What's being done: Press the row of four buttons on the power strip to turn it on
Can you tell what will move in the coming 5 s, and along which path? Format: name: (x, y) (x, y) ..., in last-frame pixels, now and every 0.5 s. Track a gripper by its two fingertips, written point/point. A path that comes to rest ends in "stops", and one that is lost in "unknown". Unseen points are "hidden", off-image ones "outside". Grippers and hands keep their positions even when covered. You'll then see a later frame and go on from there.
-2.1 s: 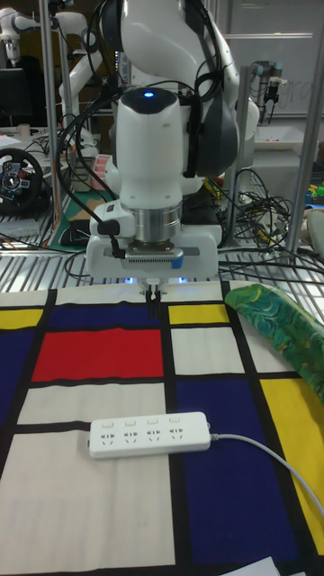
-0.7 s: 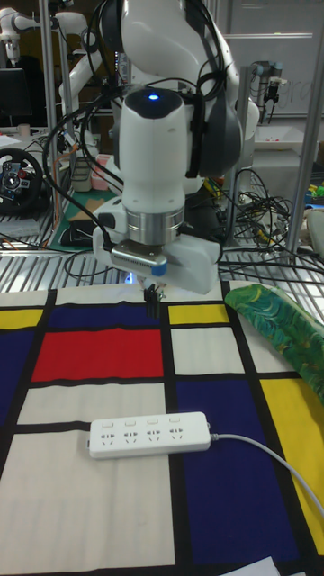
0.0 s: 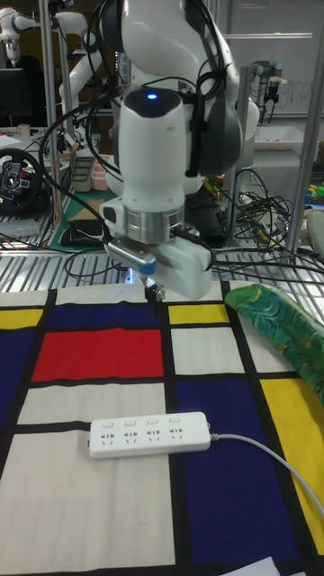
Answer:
robot gripper: (151, 316)/(156, 318) (156, 314)/(160, 317) (162, 313)/(165, 316) (167, 311)/(169, 314) (166, 311)/(168, 314) (166, 311)/(168, 314) (166, 312)/(168, 315) (167, 312)/(169, 315) (168, 312)/(170, 316) (169, 313)/(171, 316) (170, 317)/(172, 320)

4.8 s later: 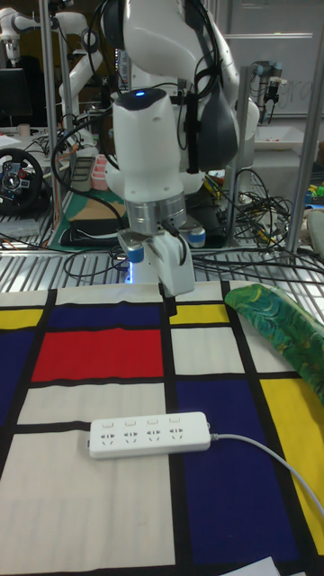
robot gripper: (170, 313)/(172, 316) (171, 323)/(173, 326) (172, 333)/(174, 336) (173, 342)/(174, 345) (174, 357)/(176, 361) (176, 373)/(178, 376) (177, 381)/(178, 385) (177, 386)/(179, 390) (178, 392)/(179, 395) (178, 397)/(179, 400) (178, 402)/(180, 406)

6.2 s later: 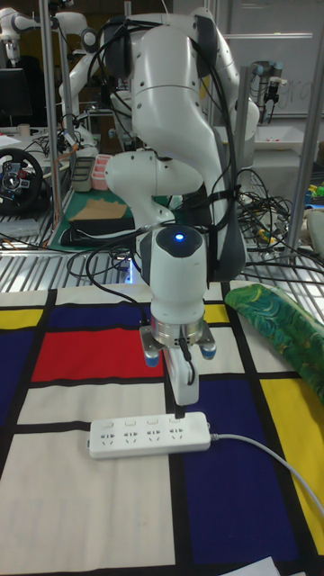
robot gripper: (179, 415)/(180, 418) (177, 413)/(177, 417) (173, 412)/(174, 416) (174, 412)/(174, 416) (174, 413)/(175, 417) (175, 414)/(175, 417) (175, 414)/(175, 417) (175, 414)/(175, 417) (175, 414)/(175, 417) (175, 414)/(175, 417) (175, 409)/(176, 413)

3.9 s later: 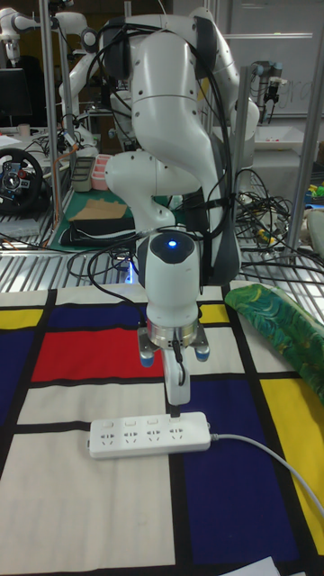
robot gripper: (175, 414)/(175, 417) (175, 414)/(175, 417) (175, 410)/(176, 414) (179, 405)/(180, 408) (186, 398)/(187, 401) (191, 390)/(193, 393) (186, 379)/(188, 382) (185, 380)/(186, 383) (183, 387)/(185, 390) (182, 395)/(183, 398) (181, 403)/(182, 406)

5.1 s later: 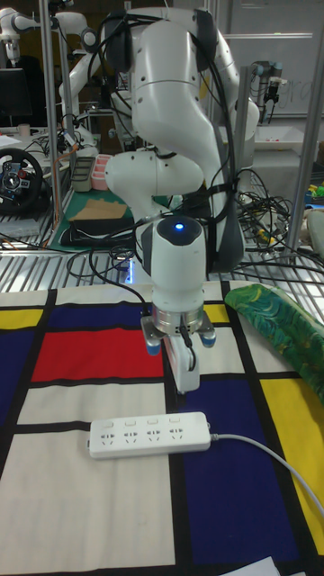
robot gripper: (180, 404)/(181, 408) (177, 408)/(178, 411) (175, 410)/(176, 413) (175, 411)/(176, 414) (174, 412)/(175, 416) (174, 412)/(175, 416) (174, 413)/(175, 416) (174, 414)/(175, 417) (174, 415)/(175, 419) stops

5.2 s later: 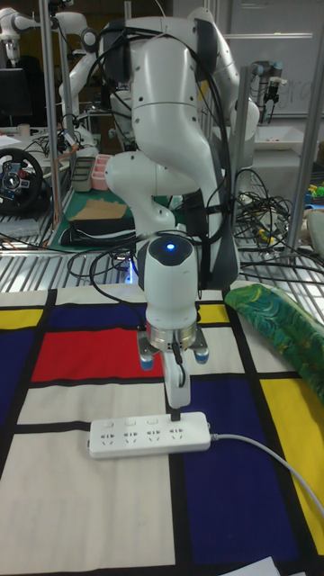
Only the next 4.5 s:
robot gripper: (175, 418)/(176, 421) (175, 418)/(175, 421) (175, 417)/(175, 421) (175, 416)/(176, 420) (176, 415)/(176, 419) (176, 415)/(177, 418) (175, 415)/(176, 418) (172, 415)/(173, 419) (167, 417)/(167, 420) (162, 418)/(162, 421)

